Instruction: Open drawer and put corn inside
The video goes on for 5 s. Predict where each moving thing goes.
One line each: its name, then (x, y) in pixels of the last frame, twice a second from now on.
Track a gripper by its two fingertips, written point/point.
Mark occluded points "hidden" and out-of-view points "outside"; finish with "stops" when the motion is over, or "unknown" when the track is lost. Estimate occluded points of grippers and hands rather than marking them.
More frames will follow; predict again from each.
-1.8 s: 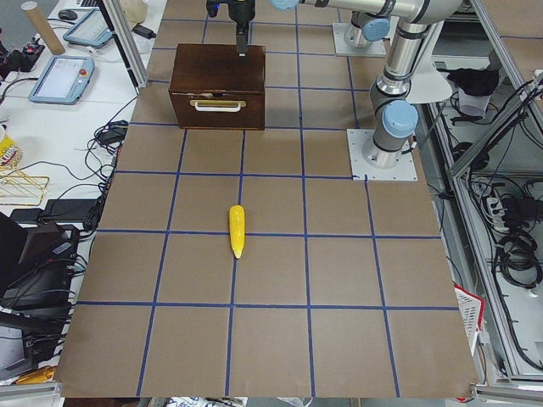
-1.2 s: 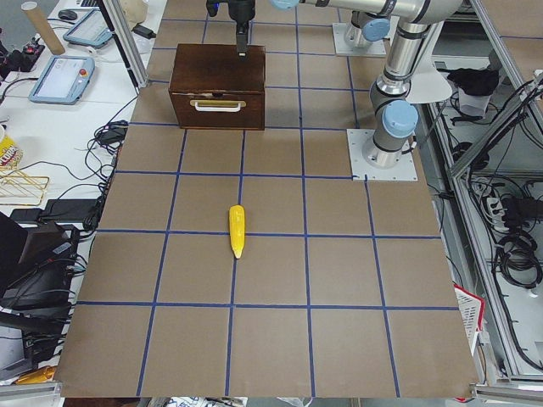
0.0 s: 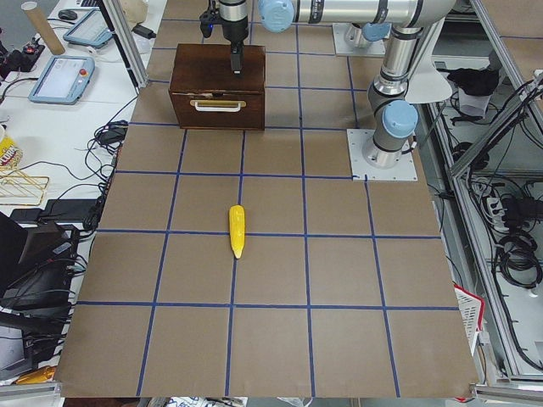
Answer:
black robot gripper: (237, 74)/(238, 63) (228, 98)/(229, 86) (220, 120)/(221, 108) (218, 125)/(219, 113) (216, 129)/(217, 117) (215, 130)/(216, 118) (214, 130)/(215, 118) (213, 130)/(214, 119) (212, 133)/(213, 122) (211, 135)/(212, 124) (210, 138)/(211, 127)

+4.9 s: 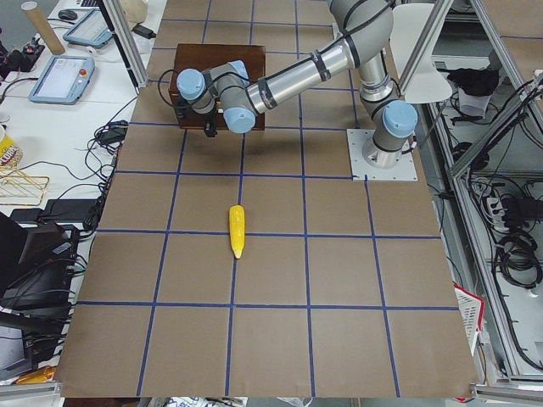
wooden drawer with white handle: (217, 97) (217, 103) (217, 108) (216, 114) stops
black robot gripper: (210, 137)/(211, 126) (210, 144)/(211, 133) (210, 151)/(211, 140) (210, 158)/(210, 147) (211, 165)/(212, 153) (212, 171)/(213, 159) (216, 190)/(227, 176) (220, 211)/(245, 197) (222, 218)/(249, 209) (224, 224)/(253, 222) (226, 226)/(249, 225)

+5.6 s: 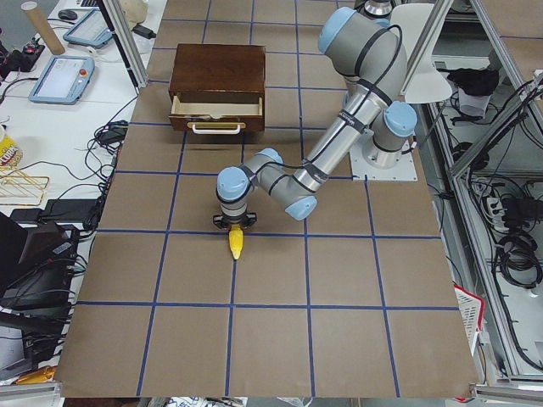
yellow corn cob: (236, 231) (228, 215) (221, 182) (214, 148) (209, 117) (212, 101) (213, 101) (213, 106) (213, 110) stops
black robot gripper: (228, 227)/(243, 227) (221, 210)/(236, 210) (214, 180)/(227, 177) (207, 148)/(217, 142) (203, 118)/(210, 111) (208, 104)/(211, 96) (210, 104)/(212, 95) (211, 107)/(212, 99) (212, 110)/(213, 102) (222, 89)/(222, 81) (231, 69)/(232, 60)

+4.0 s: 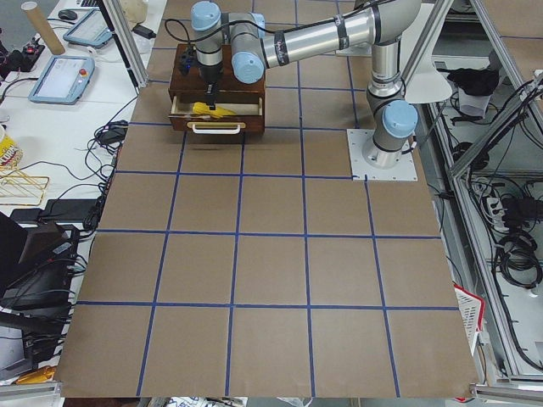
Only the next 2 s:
black robot gripper: (212, 110)/(213, 103) (221, 90)/(222, 82) (231, 70)/(231, 61) (240, 50)/(241, 39) (241, 56)/(242, 46)

